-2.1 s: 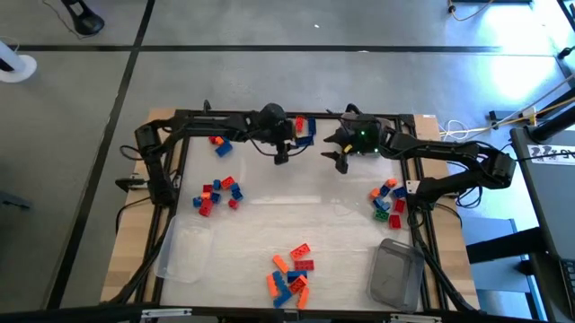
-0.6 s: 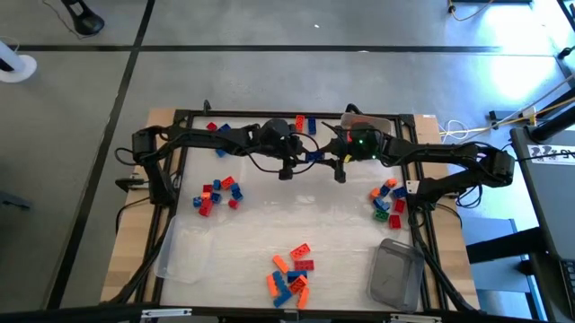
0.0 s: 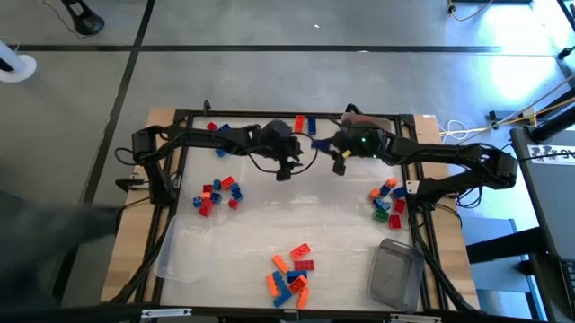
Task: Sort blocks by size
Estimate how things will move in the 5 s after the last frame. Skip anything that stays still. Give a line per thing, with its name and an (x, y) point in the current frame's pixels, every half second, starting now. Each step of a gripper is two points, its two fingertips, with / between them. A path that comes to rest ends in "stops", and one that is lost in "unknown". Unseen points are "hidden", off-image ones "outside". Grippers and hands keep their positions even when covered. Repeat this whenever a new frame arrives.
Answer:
blue block: (321, 144) (345, 134) stops
robot's left gripper: (302, 154)/(302, 165) (295, 159)/(295, 170) (295, 160)/(295, 171) (296, 161)/(295, 171) (296, 162)/(296, 173) (297, 162)/(297, 172) (296, 156)/(296, 167) (296, 131)/(299, 140) (291, 117)/(297, 124) stops
robot's right gripper: (321, 151)/(323, 143) (349, 133)/(355, 127) (374, 130)/(382, 127) (377, 129)/(385, 127) (377, 132)/(385, 129) (374, 132)/(386, 128) (363, 127)/(376, 121) (347, 126)/(359, 118) stops

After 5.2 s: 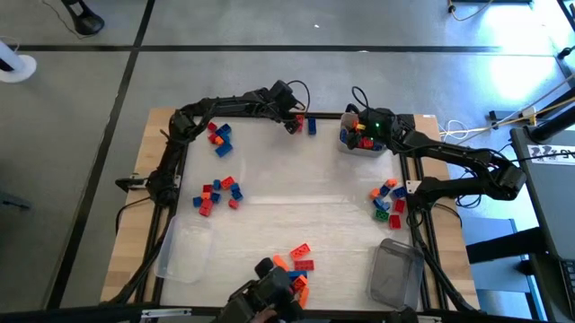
robot's left gripper: (291, 118)/(297, 124) (297, 121)/(300, 128) (297, 121)/(297, 122) (299, 121)/(299, 121) (299, 121)/(299, 121) (294, 122)/(294, 122) (288, 129)/(288, 129) (294, 125)/(294, 125) (277, 140)/(277, 140) (277, 127)/(277, 127) (275, 131)/(275, 131)
robot's right gripper: (347, 126)/(359, 118) (347, 127)/(359, 119) (348, 128)/(360, 120) (348, 128)/(360, 120) (348, 128)/(360, 120) (348, 128)/(360, 120) (348, 128)/(360, 120) (345, 131)/(356, 122) (333, 132)/(343, 121) (311, 125)/(322, 117) (306, 128)/(317, 122)

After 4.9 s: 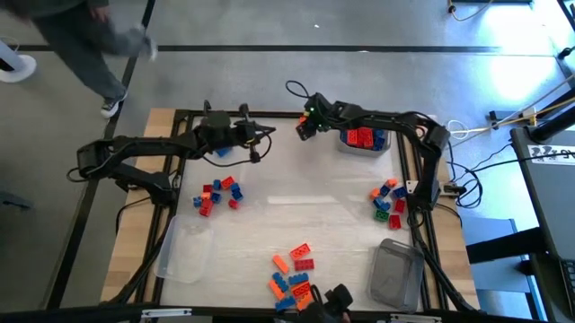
robot's right gripper: (305, 126)/(317, 120) (309, 128)/(320, 122) (308, 129)/(319, 124) (309, 130)/(320, 125) (309, 127)/(320, 121) (310, 126)/(322, 121) (310, 130)/(321, 125) (311, 132)/(318, 128) (315, 124)/(321, 121) (332, 122)/(338, 117) (359, 131)/(366, 127)

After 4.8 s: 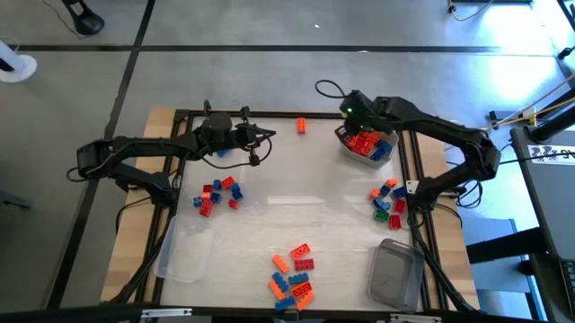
gray container with blocks: (368, 144) (368, 144) (368, 144) (369, 142) (370, 141) (372, 139) (373, 137) stops
robot's right gripper: (350, 124)/(357, 119) (366, 141)/(373, 137) (375, 148)/(382, 145) (372, 147)/(381, 143) (361, 142)/(372, 137) (363, 136)/(373, 131) (370, 125)/(380, 121) (370, 135)/(379, 130) (357, 165)/(364, 157) (360, 158)/(368, 150) (360, 152)/(368, 145)

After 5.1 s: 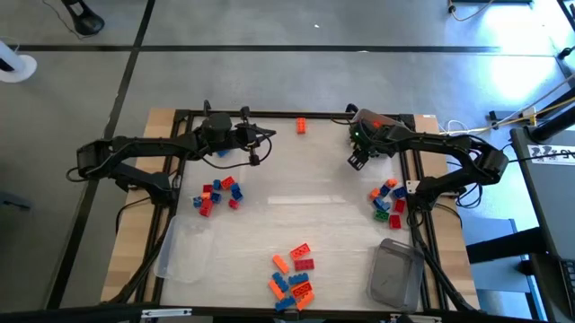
robot's right gripper: (360, 152)/(367, 144) (350, 150)/(357, 143) (324, 135)/(332, 129) (308, 130)/(316, 125) (299, 126)/(307, 122) (300, 127)/(309, 122) (305, 136)/(313, 131) (305, 137)/(313, 132) (302, 139)/(310, 134) (306, 139)/(311, 135) (323, 128)/(328, 124)

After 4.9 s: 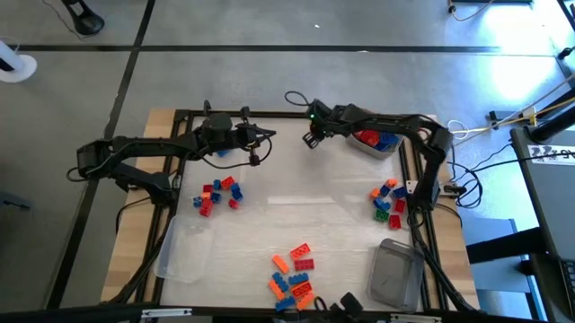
robot's left gripper: (276, 133)/(276, 133) (276, 133)/(276, 133) (276, 133)/(276, 133) (276, 133)/(276, 133) (276, 134)/(276, 134) (280, 139)/(281, 147) (277, 182)/(276, 195) (273, 228)/(270, 241) (280, 248)/(276, 260) (281, 253)/(276, 265) (281, 256)/(277, 264)
robot's right gripper: (317, 131)/(323, 127) (352, 120)/(358, 115) (372, 134)/(379, 129) (377, 141)/(386, 135) (356, 140)/(366, 133) (324, 157)/(330, 146) (319, 199)/(320, 184) (324, 225)/(322, 210) (325, 237)/(323, 221) stops

